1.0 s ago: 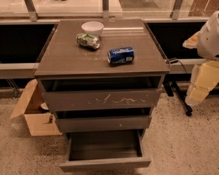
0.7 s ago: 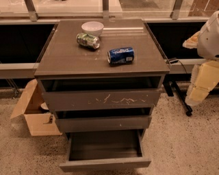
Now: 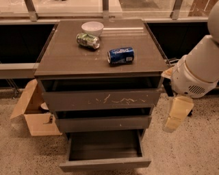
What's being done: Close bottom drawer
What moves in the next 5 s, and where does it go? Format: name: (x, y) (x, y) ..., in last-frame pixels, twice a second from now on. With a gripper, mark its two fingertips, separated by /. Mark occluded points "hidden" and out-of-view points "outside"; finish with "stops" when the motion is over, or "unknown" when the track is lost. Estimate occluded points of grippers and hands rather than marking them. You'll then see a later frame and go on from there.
robot gripper with yellow fingers: (162, 75)/(167, 130) (159, 77)/(165, 133) (151, 86)/(157, 142) (142, 102)/(149, 154) (134, 118)/(141, 167) (127, 132)/(135, 174) (123, 141)/(134, 174) (120, 149)/(132, 174) (117, 155)/(130, 174) (117, 157)/(129, 174) (114, 162)/(126, 174)

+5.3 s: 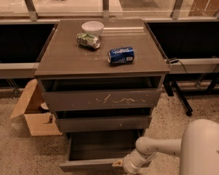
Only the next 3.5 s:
gray bottom drawer: (105, 150) (105, 150) (105, 150) (105, 148) (105, 142) (104, 139) (104, 137) (104, 135)
robot gripper with yellow fingers: (112, 165)/(125, 174) (115, 172)/(120, 174) (116, 172)/(119, 174) (118, 165)/(122, 174) (120, 153)/(128, 174) (122, 150)/(130, 173) (124, 146)/(131, 170) (126, 142)/(133, 167)

